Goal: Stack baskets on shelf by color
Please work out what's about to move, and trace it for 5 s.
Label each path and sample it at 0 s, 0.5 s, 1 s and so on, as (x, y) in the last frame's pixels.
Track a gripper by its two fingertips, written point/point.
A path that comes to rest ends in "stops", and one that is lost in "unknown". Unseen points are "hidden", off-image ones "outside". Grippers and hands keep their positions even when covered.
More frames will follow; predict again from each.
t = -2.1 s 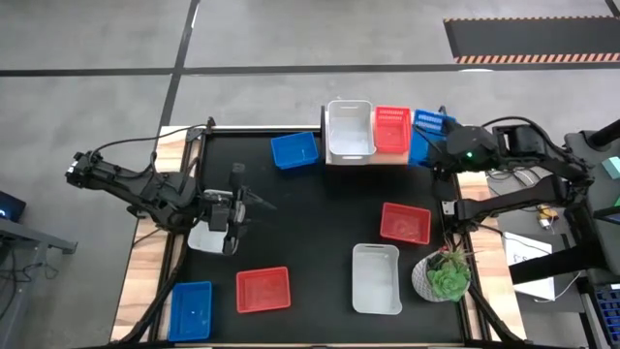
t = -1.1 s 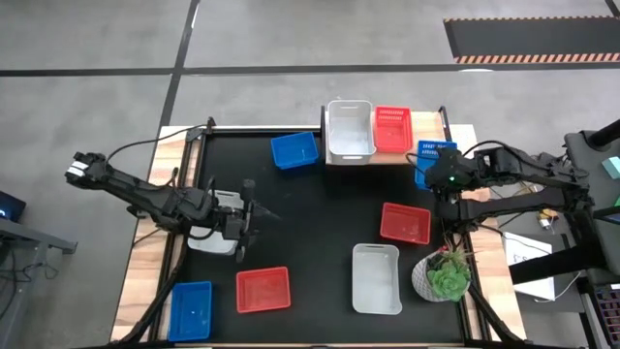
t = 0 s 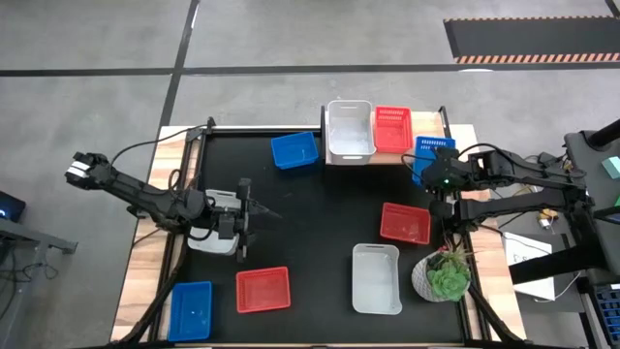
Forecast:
blue plastic basket: (433, 162) (435, 160) (433, 153) (433, 146) (431, 144) (433, 144) (432, 140) (432, 137) (432, 137) (432, 133) (433, 130)
left gripper: (283, 217)/(277, 238) (280, 214)/(275, 235) (279, 212)/(275, 233) (279, 212)/(275, 232) (279, 212)/(276, 232) (279, 212)/(276, 233) (279, 212)/(276, 233) (279, 213)/(276, 234) (282, 216)/(278, 236) (284, 217)/(279, 236) (295, 224)/(289, 241)
right gripper: (428, 180)/(431, 183) (429, 178)/(432, 181) (428, 173)/(431, 175) (429, 166)/(432, 169) (427, 164)/(430, 167) (426, 163)/(430, 166) (424, 159)/(429, 162) (423, 155)/(428, 158) (422, 154)/(427, 158) (421, 151)/(426, 157) (399, 151)/(399, 165)

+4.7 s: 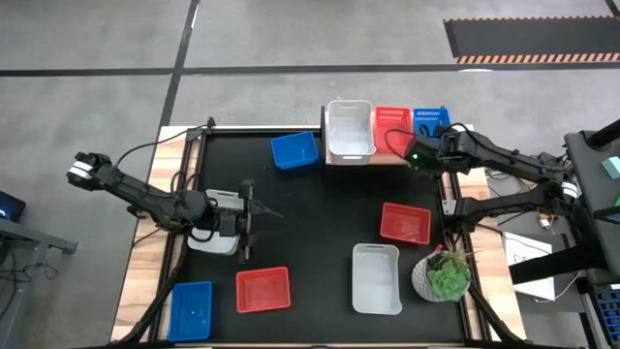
white plastic basket: (215, 222) (215, 222) (215, 222) (215, 222) (215, 222) (216, 222) (223, 218) (230, 214) (242, 212) (283, 182) (330, 146)
left gripper: (285, 217)/(280, 237) (301, 229)/(295, 244) (275, 238)/(268, 250) (249, 246)/(241, 257) (236, 246)/(229, 253) (227, 242)/(221, 246) (234, 240)/(230, 243) (242, 238)/(238, 241) (252, 237)/(249, 240) (286, 216)/(284, 219) (323, 180)/(323, 184)
right gripper: (420, 149)/(425, 157) (385, 152)/(382, 170) (375, 162)/(373, 178) (366, 172)/(364, 186) (364, 176)/(363, 189) (364, 178)/(363, 191) (368, 178)/(367, 192) (371, 178)/(370, 192) (376, 178)/(375, 193) stops

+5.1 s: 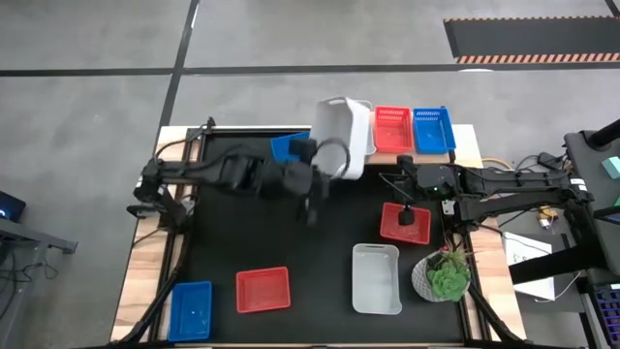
white plastic basket: (340, 139) (343, 118) (347, 109) (333, 126) (306, 160) (290, 184) (292, 194) (294, 204) (299, 208) stops
left gripper: (330, 173)/(330, 176) (342, 150)/(342, 153) (346, 143)/(346, 146) (333, 160)/(332, 163) (309, 192)/(308, 195) (296, 212)/(294, 216) (299, 218)/(297, 222) (301, 223)/(299, 227) (303, 222)/(300, 230) (297, 222)/(293, 238) (288, 216)/(284, 234)
right gripper: (379, 178)/(378, 194) (379, 178)/(378, 194) (379, 178)/(378, 194) (379, 178)/(378, 194) (379, 178)/(378, 194) (378, 179)/(377, 195) (377, 182)/(376, 198) (376, 185)/(375, 201) (364, 196)/(364, 213) (333, 210)/(336, 229) (314, 218)/(317, 234)

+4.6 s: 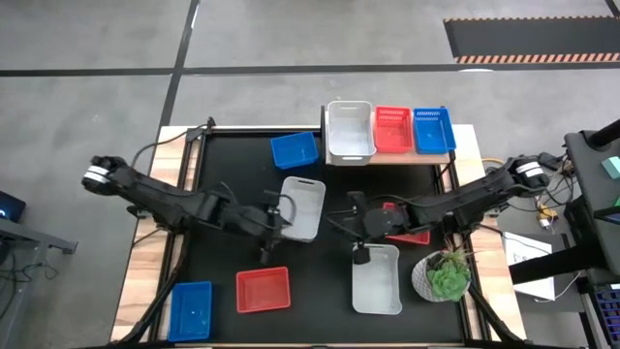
white plastic basket: (300, 208) (300, 208) (300, 208) (302, 210) (307, 215) (312, 220) (319, 208) (343, 132) (356, 110) (358, 113) (356, 117)
left gripper: (295, 222)/(291, 239) (287, 214)/(283, 232) (278, 207)/(274, 225) (274, 203)/(271, 222) stops
right gripper: (326, 213)/(329, 232) (311, 219)/(314, 235) (296, 225)/(299, 237) (297, 231)/(300, 240) (311, 237)/(313, 244) (324, 243)/(325, 247) (339, 239)/(341, 243) (350, 165)/(351, 168) (358, 139)/(359, 142) stops

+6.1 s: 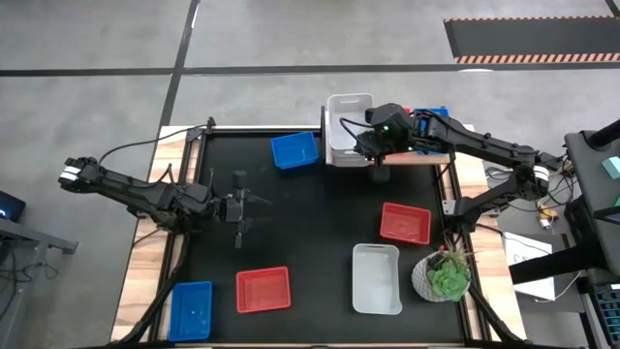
left gripper: (273, 203)/(271, 220) (273, 203)/(271, 220) (273, 202)/(271, 220) (274, 201)/(272, 219) (274, 201)/(272, 218) (289, 207)/(287, 225) (298, 217)/(296, 233) (296, 206)/(294, 222) (293, 174)/(290, 190) (289, 154)/(289, 169) (281, 153)/(284, 165)
right gripper: (355, 147)/(356, 150) (356, 143)/(358, 153) (362, 155)/(364, 168) (353, 157)/(355, 169) (353, 158)/(355, 170) (340, 167)/(342, 182) (332, 215)/(335, 232) (347, 230)/(351, 246) (358, 243)/(364, 258) stops

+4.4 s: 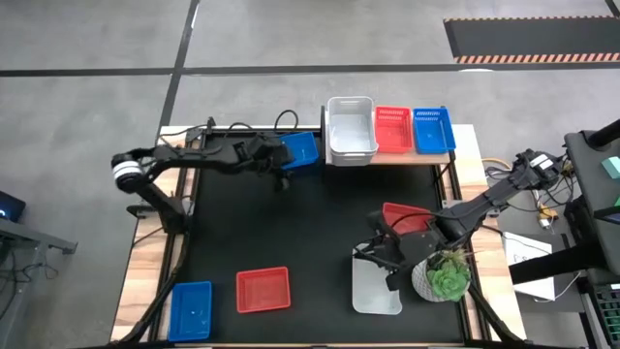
blue plastic basket: (294, 149) (294, 149) (294, 150) (286, 174) (290, 223) (297, 236) (303, 239) (306, 242) (306, 242) (307, 239) (331, 232)
left gripper: (291, 154)/(291, 170) (282, 152)/(285, 166) (279, 155)/(282, 161) (274, 178)/(274, 182) (276, 228)/(275, 232) (282, 242)/(280, 245) (287, 244)/(285, 247) (291, 246)/(289, 249) (294, 246)/(292, 250) (296, 241)/(287, 254) (288, 229)/(277, 247)
right gripper: (358, 243)/(364, 258) (357, 242)/(363, 257) (357, 242)/(363, 257) (353, 242)/(358, 258) (346, 235)/(351, 252) (335, 232)/(339, 249) (322, 230)/(326, 247) (315, 235)/(320, 248) (315, 242)/(317, 246) (316, 241)/(317, 245) (340, 237)/(342, 241)

